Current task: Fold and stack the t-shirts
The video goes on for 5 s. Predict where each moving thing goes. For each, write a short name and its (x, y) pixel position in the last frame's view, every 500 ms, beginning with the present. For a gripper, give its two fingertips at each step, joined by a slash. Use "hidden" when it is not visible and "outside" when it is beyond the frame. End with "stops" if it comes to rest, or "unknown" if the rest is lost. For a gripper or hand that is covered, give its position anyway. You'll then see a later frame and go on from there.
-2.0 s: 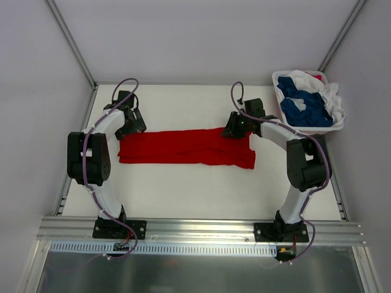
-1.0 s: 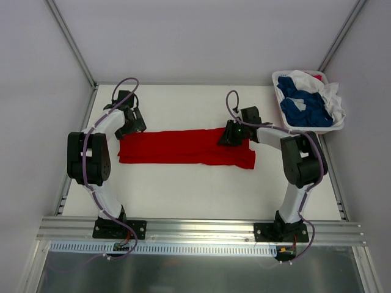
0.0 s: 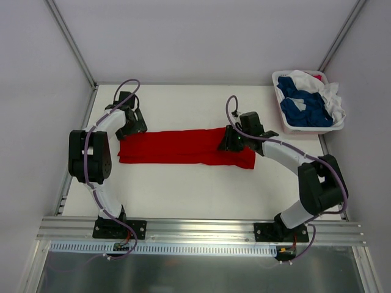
red t-shirt: (188, 147) (188, 147) (188, 148) (189, 149) (189, 149) (189, 146) (191, 142) (195, 141) (197, 139) (202, 138) (208, 139)
robot's left gripper: (126, 139)/(142, 133) (125, 138)/(141, 132) (125, 140)/(141, 135) (129, 147)/(145, 141) (131, 148)/(147, 143) (133, 151)/(149, 146) (135, 156)/(151, 149) (146, 158)/(162, 151) (148, 162)/(164, 154) (159, 168)/(175, 160) (179, 173)/(195, 165)
robot's right gripper: (218, 148)/(221, 149) (230, 137)/(234, 136) (235, 152)/(240, 151) (234, 153)/(239, 152) (231, 151)/(236, 150) (227, 143)/(232, 142) (228, 128)/(233, 128) (224, 123)/(229, 122) (221, 118)/(227, 118) (222, 112)/(228, 112) (220, 110)/(227, 110)

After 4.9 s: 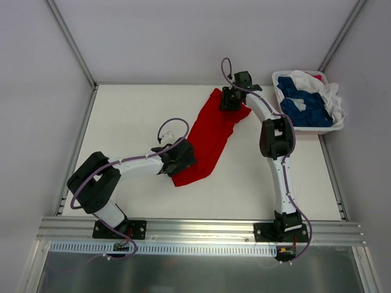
red t-shirt: (209, 138) (205, 143) (200, 145) (200, 145) (202, 146) (208, 150) (214, 155) (218, 157) stops
robot's left gripper: (177, 173)/(192, 165) (170, 177)/(188, 168) (144, 167)/(164, 159) (136, 175)/(154, 169) (146, 176)/(161, 171) (170, 191)/(185, 190) (184, 208)/(200, 208) (162, 190)/(182, 187) (156, 181)/(176, 178) (167, 186)/(186, 183) (178, 187)/(196, 183)
robot's right gripper: (221, 110)/(227, 110) (221, 111)/(228, 111) (226, 102)/(233, 102) (225, 115)/(233, 114) (227, 116)/(235, 115) (225, 115)/(233, 114) (225, 112)/(233, 111) (230, 112)/(238, 112) (241, 138)/(249, 139) (241, 159)/(249, 161) (235, 180)/(244, 181)

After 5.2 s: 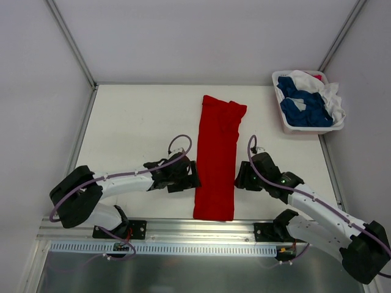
robot's left gripper: (182, 189)/(200, 186) (189, 196)/(205, 192) (193, 203)/(210, 198) (193, 206)/(208, 200) (193, 207)/(207, 200) (192, 206)/(206, 199) (191, 207)/(205, 199) (191, 207)/(203, 200) (193, 208)/(205, 201) (194, 210)/(206, 203) (193, 213)/(204, 206)
robot's right gripper: (235, 183)/(243, 184) (233, 195)/(243, 196) (235, 205)/(247, 204) (231, 200)/(241, 202) (231, 195)/(239, 199) (233, 199)/(245, 202) (224, 201)/(237, 202) (224, 201)/(236, 203) (223, 204)/(235, 206) stops

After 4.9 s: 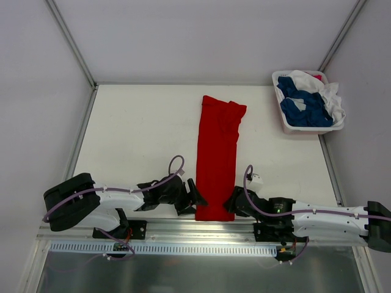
robot's left gripper: (194, 212)/(205, 205) (194, 214)/(196, 213) (196, 214)/(197, 214) (192, 210)/(193, 210) (187, 197)/(187, 196) (178, 199)/(191, 197) (177, 200)/(192, 197) (191, 208)/(205, 206) (192, 212)/(206, 209) (185, 210)/(199, 205) (186, 205)/(200, 200)
robot's right gripper: (224, 204)/(232, 206) (227, 205)/(229, 205) (228, 205)/(228, 205) (227, 203)/(227, 203) (227, 194)/(227, 194) (226, 197)/(230, 197) (223, 205)/(231, 205) (223, 206)/(234, 207) (227, 205)/(238, 207) stops

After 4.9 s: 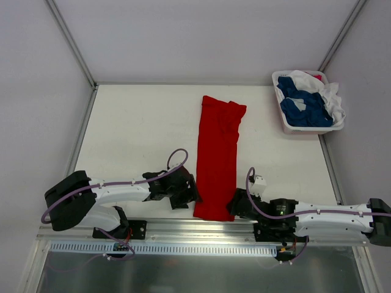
red t-shirt: (218, 157) (218, 157) (218, 157) (217, 157) (216, 155) (216, 150) (217, 141) (218, 136) (218, 132) stops
robot's left gripper: (186, 206)/(199, 201) (189, 203)/(202, 198) (193, 202)/(203, 198) (196, 202)/(196, 202) (192, 198)/(192, 198) (192, 180)/(192, 180) (196, 165)/(197, 164) (199, 148)/(200, 148) (201, 134)/(202, 134) stops
robot's right gripper: (227, 206)/(239, 207) (225, 206)/(237, 207) (222, 204)/(231, 205) (226, 206)/(226, 206) (224, 200)/(224, 200) (227, 189)/(227, 189) (229, 175)/(229, 175) (230, 160)/(230, 160) (229, 149)/(229, 149) (227, 142)/(227, 142) (228, 142)/(228, 142)

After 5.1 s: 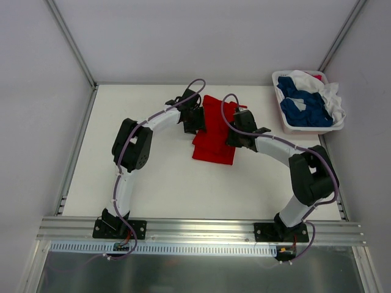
robot's left gripper: (197, 133)/(205, 131) (192, 133)/(208, 130) (185, 145)/(202, 142) (186, 147)/(203, 143) (180, 151)/(197, 148) (178, 153)/(195, 150) (175, 151)/(192, 147) (179, 143)/(194, 139) (184, 148)/(197, 145) (189, 148)/(198, 146) (190, 146)/(199, 144)
robot's right gripper: (226, 142)/(229, 142) (223, 141)/(230, 143) (222, 149)/(229, 150) (222, 151)/(229, 152) (222, 154)/(228, 155) stops

